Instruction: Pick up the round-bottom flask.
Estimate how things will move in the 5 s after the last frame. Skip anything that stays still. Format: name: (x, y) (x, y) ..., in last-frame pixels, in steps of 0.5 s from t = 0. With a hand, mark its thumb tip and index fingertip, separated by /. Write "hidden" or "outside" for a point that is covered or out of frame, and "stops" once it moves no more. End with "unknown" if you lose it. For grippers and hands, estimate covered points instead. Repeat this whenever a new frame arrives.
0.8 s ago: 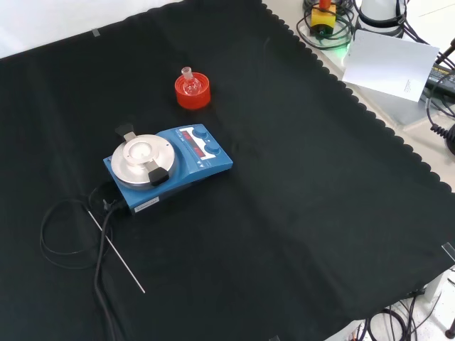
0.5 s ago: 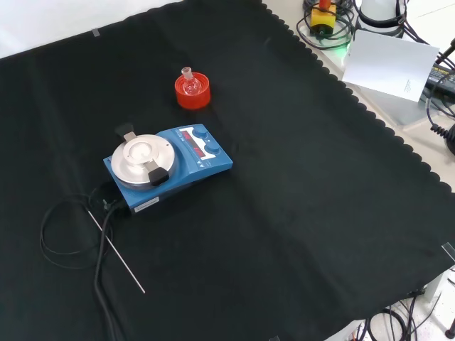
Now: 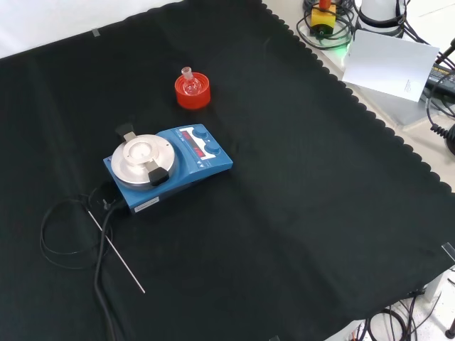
white five-fingered robot hand: outside outside outside outside (200, 42)/(168, 37) (199, 56)/(167, 50) (198, 62)/(167, 56) (198, 71)/(168, 66) (197, 74)/(169, 69) (196, 76)/(171, 72) (196, 78)/(174, 74)

